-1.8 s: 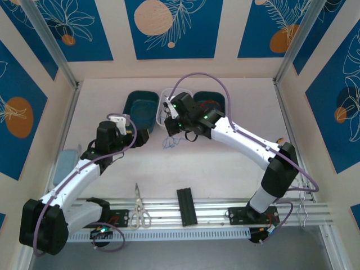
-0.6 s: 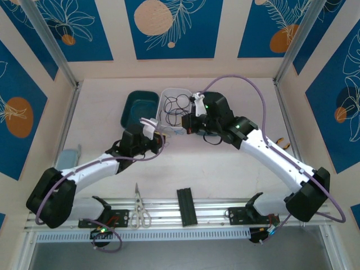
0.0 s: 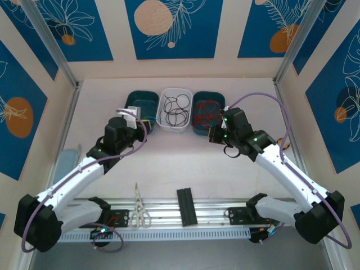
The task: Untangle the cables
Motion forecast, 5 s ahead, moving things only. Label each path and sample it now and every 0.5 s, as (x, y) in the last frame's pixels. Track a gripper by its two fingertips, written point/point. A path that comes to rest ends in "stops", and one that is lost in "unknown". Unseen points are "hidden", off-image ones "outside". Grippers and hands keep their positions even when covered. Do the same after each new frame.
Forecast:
blue cable: (156, 123) (145, 116) (137, 108) (136, 105) (137, 103) (139, 104) (140, 105) (141, 106) (142, 108) (142, 110) (142, 111)
robot's left gripper: (148, 122)/(148, 122) (134, 113)/(134, 113) (126, 99)/(127, 99) (119, 83)/(120, 83) (119, 74)/(119, 74) (121, 70)/(122, 70) (126, 76)/(126, 76) (129, 82)/(130, 82) (133, 93)/(133, 93) (138, 103)/(139, 103) (143, 116)/(144, 115)
robot's right gripper: (213, 132)/(213, 132) (216, 133)/(222, 135) (212, 132)/(226, 136) (211, 133)/(227, 138) (214, 131)/(230, 137) (217, 129)/(235, 136) (218, 130)/(237, 138) (219, 130)/(237, 138) stops

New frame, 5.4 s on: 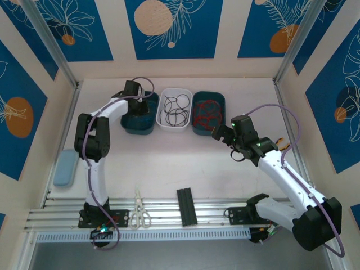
robot's left gripper: (147, 112)/(148, 112) (143, 108)/(152, 107) (128, 96)/(147, 94) (106, 116)/(128, 114) (96, 138)/(118, 134) (90, 138)/(112, 134) (96, 135)/(115, 132) (105, 132)/(124, 133) (112, 125)/(129, 129) stops
robot's right gripper: (218, 132)/(237, 141) (218, 132)/(237, 141) (220, 131)/(238, 139) (224, 133)/(243, 140) (225, 135)/(245, 139) (229, 131)/(250, 133) (230, 127)/(251, 128) (229, 126)/(249, 125) (225, 127)/(245, 125) (226, 129)/(244, 126) (229, 125)/(246, 124)

